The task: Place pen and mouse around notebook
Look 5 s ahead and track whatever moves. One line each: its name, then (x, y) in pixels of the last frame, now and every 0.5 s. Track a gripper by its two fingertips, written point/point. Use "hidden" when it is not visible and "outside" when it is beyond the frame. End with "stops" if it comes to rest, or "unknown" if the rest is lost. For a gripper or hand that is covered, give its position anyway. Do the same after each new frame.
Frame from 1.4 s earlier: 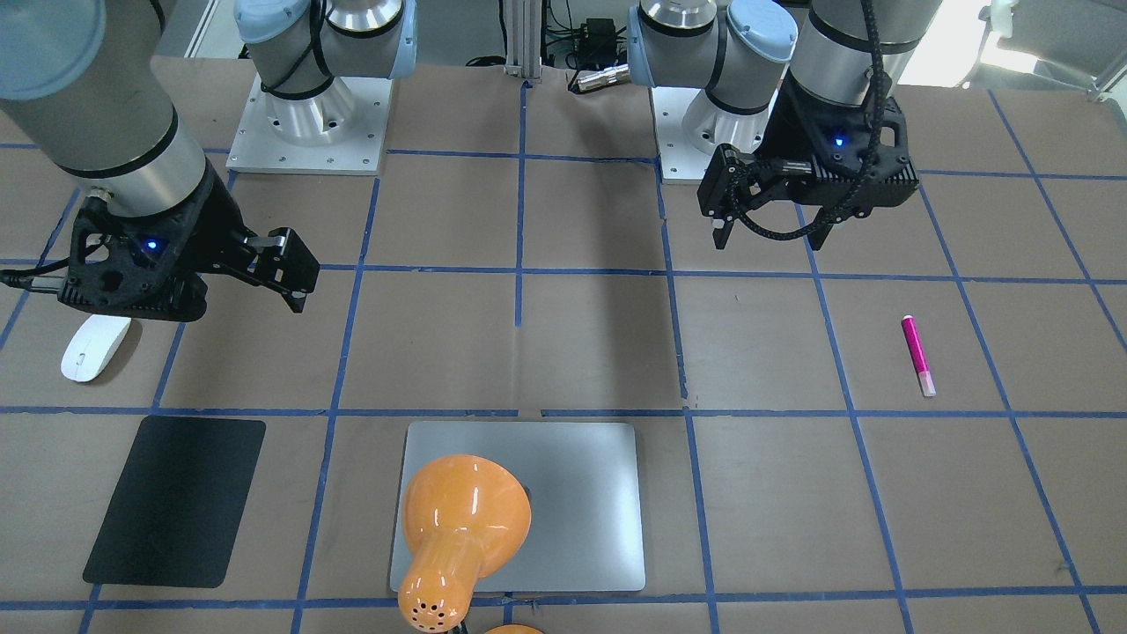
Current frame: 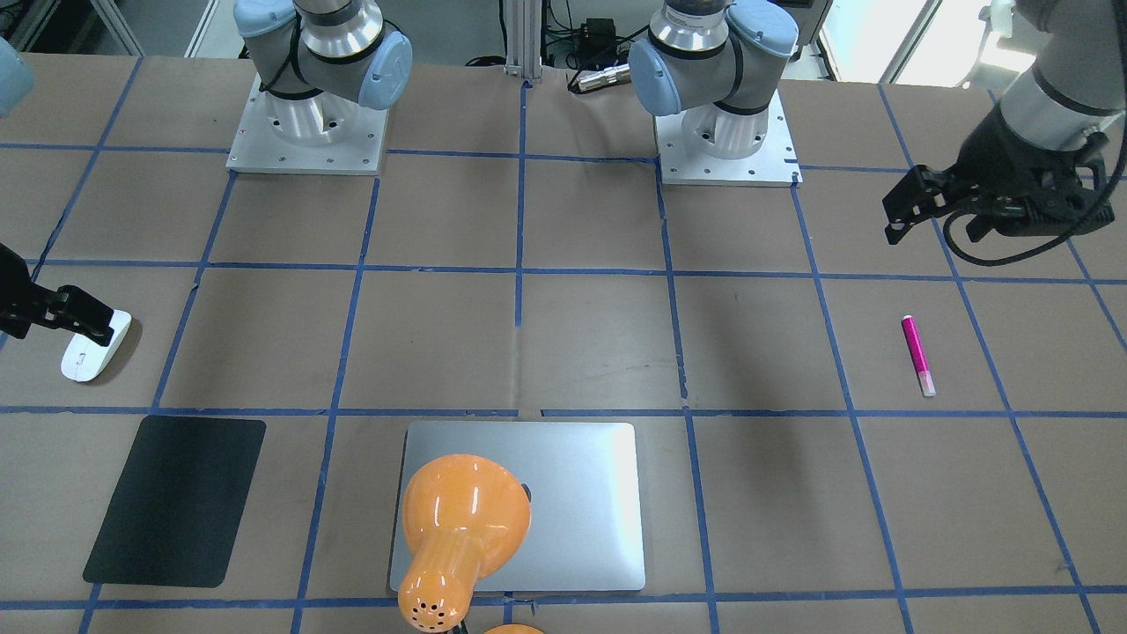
white computer mouse: (95, 345) (95, 345) (95, 345) (95, 345) (95, 345) (88, 351) (96, 432) (122, 474) (153, 497) (185, 519) (190, 519)
pink pen: (917, 356) (917, 356) (917, 356) (919, 356) (921, 356) (924, 353) (872, 351) (779, 348) (677, 344) (574, 340) (548, 337)
robot's left gripper: (963, 239)/(889, 241) (977, 315)/(913, 311) (952, 350)/(896, 345) (942, 354)/(894, 350) (919, 356)/(909, 355) (922, 351)/(912, 352) (874, 347)/(866, 352) (758, 351)/(751, 359) (616, 337)/(612, 346) (540, 338)/(537, 348) (522, 341)/(519, 351)
robot's right gripper: (109, 339)/(32, 332) (129, 338)/(62, 331) (129, 337)/(68, 331) (129, 339)/(67, 332) (124, 341)/(63, 334) (112, 350)/(70, 347) (112, 410)/(61, 411) (194, 503)/(144, 504) (215, 512)/(167, 513) (223, 499)/(154, 500) (210, 484)/(135, 485)

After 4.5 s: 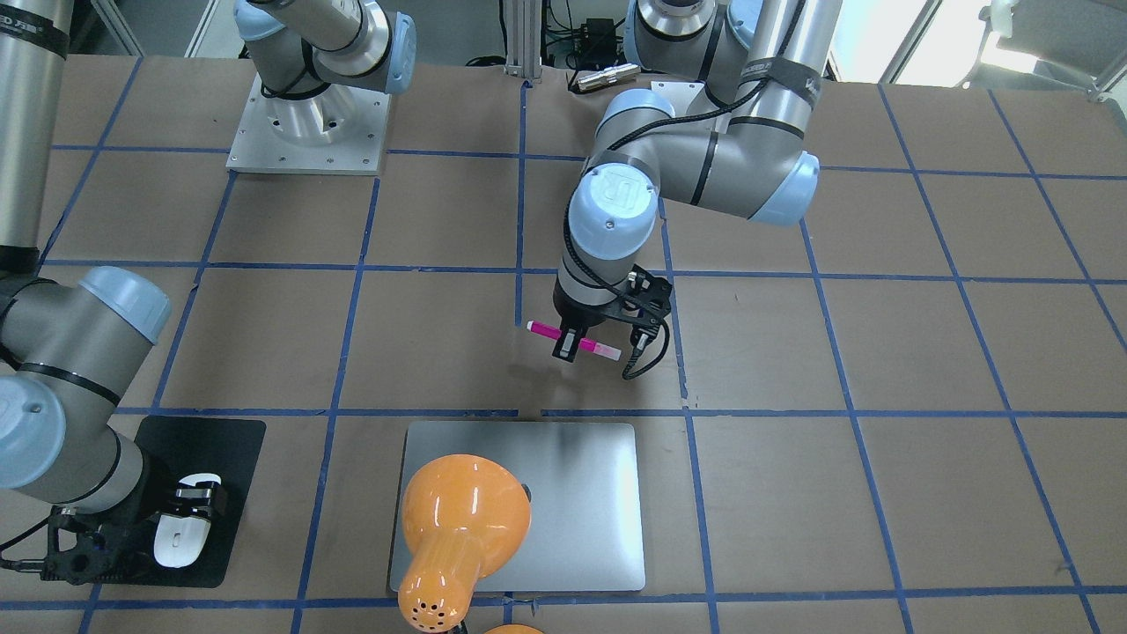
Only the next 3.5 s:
pink pen: (574, 340) (548, 337) (525, 335) stops
robot's left gripper: (540, 338)/(537, 348) (522, 341)/(519, 351) (524, 328)/(515, 364) (560, 314)/(518, 359) (668, 281)/(598, 295) (778, 234)/(701, 236) (809, 226)/(730, 230) (809, 233)/(730, 236)
robot's right gripper: (223, 499)/(154, 500) (210, 484)/(135, 485) (206, 431)/(124, 430) (268, 323)/(181, 315) (299, 267)/(211, 260) (312, 257)/(223, 249) (311, 277)/(220, 270) (309, 287)/(216, 280)

